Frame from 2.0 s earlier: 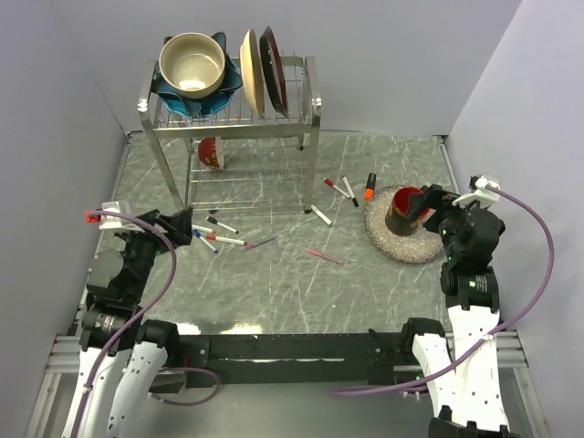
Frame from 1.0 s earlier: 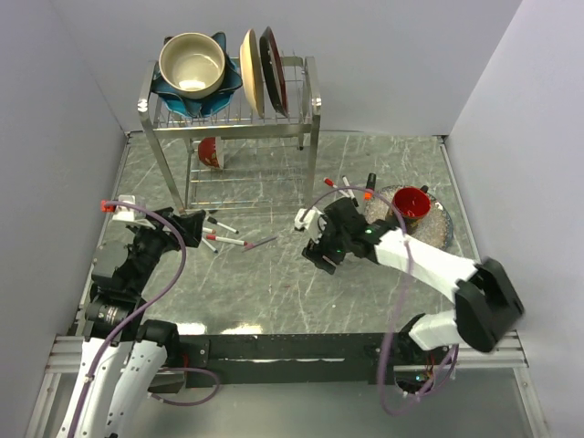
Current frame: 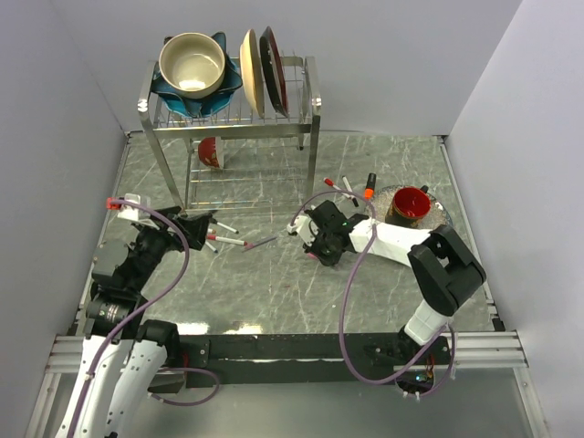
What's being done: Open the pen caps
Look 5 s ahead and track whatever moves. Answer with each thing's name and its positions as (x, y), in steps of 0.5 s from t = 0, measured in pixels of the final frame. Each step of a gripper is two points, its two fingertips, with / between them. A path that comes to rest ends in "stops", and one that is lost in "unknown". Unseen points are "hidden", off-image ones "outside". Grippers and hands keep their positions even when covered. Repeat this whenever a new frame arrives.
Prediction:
translucent pink pen cap: (312, 255) (316, 247) (310, 251) (310, 251) (308, 252) hidden hidden hidden hidden (271, 265) (271, 265)
robot's left gripper: (180, 207)/(210, 212) (234, 240)/(244, 243) (277, 258)/(289, 252) (302, 245)/(311, 241) (307, 240)/(307, 240) (231, 215)/(232, 214) (256, 261)/(257, 260) (260, 281)/(261, 281) (251, 278)/(258, 275) (238, 271)/(256, 263) (240, 273)/(259, 267)
robot's right gripper: (324, 262)/(324, 261) (327, 256)/(327, 256) (320, 259)/(320, 259) (319, 260)/(319, 260) (318, 259)/(318, 259) (317, 264)/(317, 264) (329, 255)/(329, 255) (334, 260)/(334, 260) (334, 265)/(337, 262) (334, 253)/(343, 243) (329, 226)/(340, 218)

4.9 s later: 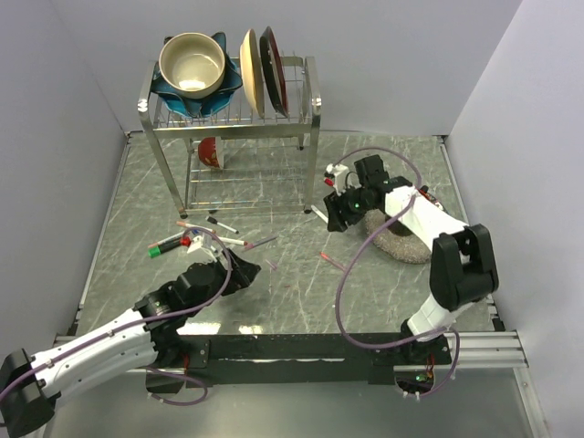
white marker with green tip: (320, 214) (320, 214) (320, 214) (327, 209) (333, 220) (331, 234) (326, 245) (326, 246) (325, 248) (331, 252) (327, 261)
green marker cap: hidden hidden hidden (318, 196) (323, 207) (319, 219) (311, 231) (311, 232) hidden hidden hidden
robot's left gripper: (239, 273)/(258, 266) (238, 279)/(256, 272) (238, 281)/(255, 273) (239, 281)/(256, 273) (243, 282)/(259, 274) (261, 273)/(274, 264) (296, 234)/(309, 225) (304, 235)/(314, 228) (314, 230)/(314, 230) (321, 234)/(321, 233) (245, 213)/(246, 213)
robot's right gripper: (329, 229)/(340, 220) (325, 217)/(337, 211) (323, 219)/(334, 214) (331, 216)/(334, 215) (337, 226)/(339, 225) (337, 242)/(339, 241) (331, 253)/(332, 252) (331, 253)/(331, 251) (329, 254)/(330, 253) (324, 256)/(324, 256) (321, 265)/(321, 263)

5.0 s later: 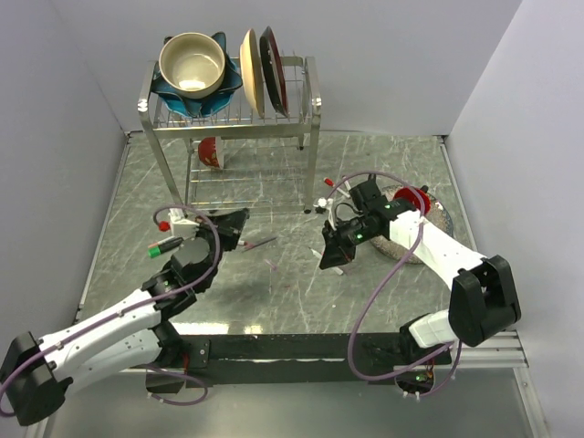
white marker with green tip: (327, 261) (342, 251) (343, 260) stops
robot's left gripper: (247, 211)/(247, 210) (245, 266)/(246, 265) (250, 278)/(250, 277) (259, 270)/(264, 266) (249, 263)/(265, 253) (232, 268)/(249, 261) (230, 273)/(249, 266) (230, 274)/(250, 267) (231, 273)/(251, 267) (247, 277)/(261, 271) (259, 272)/(266, 270)
robot's right gripper: (320, 266)/(321, 264) (339, 254)/(341, 253) (340, 261)/(343, 258) (339, 259)/(345, 254) (347, 236)/(357, 229) (335, 186)/(346, 181) (343, 191)/(351, 188) (347, 185)/(354, 182) (349, 189)/(351, 188) (347, 189)/(348, 189) (347, 179)/(348, 178)

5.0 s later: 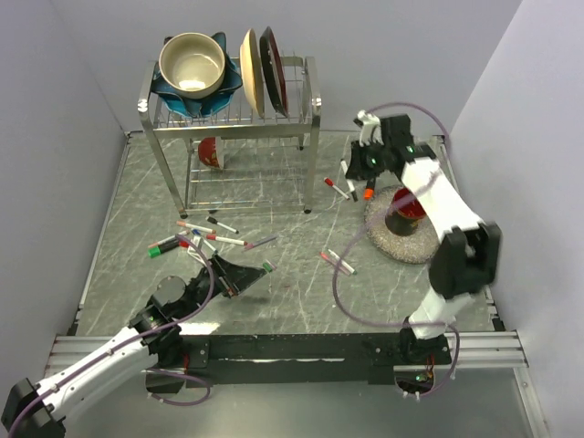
white marker with black tip: (349, 180) (348, 222) (349, 220) (341, 226) (335, 232) (339, 232) (369, 181) (355, 212) (355, 241) (357, 254) (351, 261)
black marker cap: (354, 196) (345, 243) (344, 242) (337, 248) (331, 254) hidden hidden hidden hidden hidden hidden
robot's left gripper: (258, 272)/(265, 270) (298, 265)/(310, 266) (332, 247)/(349, 251) (352, 246)/(353, 247) (339, 260)/(341, 260) (346, 261)/(347, 262) (326, 293)/(327, 294) (279, 280)/(280, 280) (250, 281)/(252, 280) (252, 279)/(253, 278) (259, 276)/(265, 274)
robot's right gripper: (348, 176)/(349, 175) (348, 218)/(349, 217) (349, 217)/(350, 217) (349, 218)/(350, 218) (344, 224)/(351, 218) (334, 232)/(334, 232) (370, 167)/(371, 166) (344, 214)/(345, 213) (354, 245)/(356, 244) (354, 255)/(356, 254) (349, 259)/(355, 253)

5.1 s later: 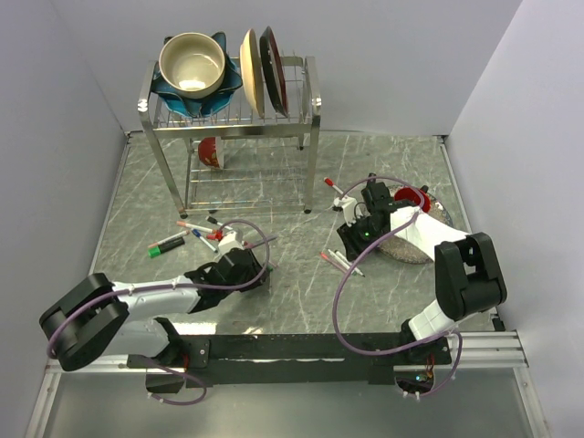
black and orange highlighter: (370, 185) (370, 185) hidden (370, 185) (370, 185) (366, 187) (359, 189) (362, 191) (353, 226) (350, 224) (346, 228)
orange highlighter cap: hidden (369, 193) hidden (369, 193) (369, 193) (365, 195) (360, 197) (363, 206) (354, 242) (350, 240) hidden
robot's left gripper: (259, 276)/(267, 273) (252, 272)/(271, 268) (240, 274)/(261, 271) (236, 277)/(258, 274) (234, 278)/(257, 275) (235, 277)/(258, 274) (250, 271)/(269, 270) (278, 262)/(293, 266) (321, 250)/(341, 259) (342, 238)/(357, 242) (343, 244)/(345, 245)
robot's right gripper: (348, 259)/(356, 252) (347, 253)/(358, 244) (346, 195)/(364, 189) (353, 182)/(378, 179) (365, 182)/(380, 182) (364, 183)/(372, 184) (354, 184)/(361, 185) (357, 184)/(363, 182) (349, 219)/(353, 217) (345, 218)/(348, 217) (338, 224)/(342, 222)

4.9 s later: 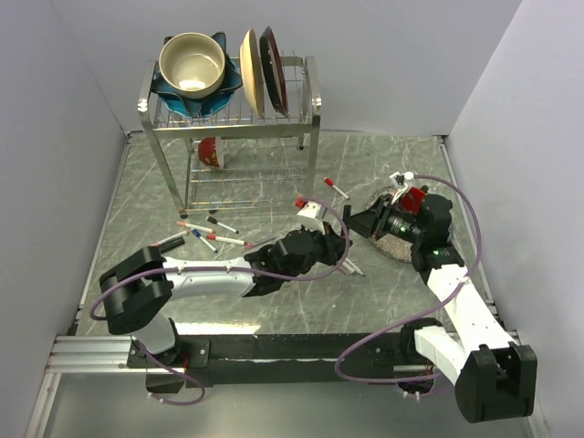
black and orange highlighter: (347, 226) (342, 236) (334, 245) (334, 249) (337, 248) (343, 234) (346, 228) (355, 245) (361, 254) (351, 257) (351, 257)
orange highlighter cap: hidden (339, 253) (330, 260) (330, 265) (323, 269) (297, 274) (267, 278) hidden hidden hidden (253, 279)
robot's left gripper: (348, 240)/(349, 240) (345, 250)/(347, 251) (335, 264)/(336, 265) (336, 269)/(337, 271) (337, 274)/(337, 275) (318, 315)/(319, 316) (265, 281)/(267, 281) (241, 284)/(243, 284) (250, 276)/(256, 275) (247, 273)/(263, 271) (238, 263)/(261, 261)
robot's right gripper: (342, 220)/(346, 218) (330, 234)/(336, 229) (332, 252)/(332, 237) (328, 255)/(326, 250) (330, 255)/(330, 254) (350, 227)/(351, 225) (339, 230)/(341, 228) (354, 249)/(357, 248) (358, 256)/(360, 254) (350, 261)/(356, 256) (347, 218)/(356, 210)

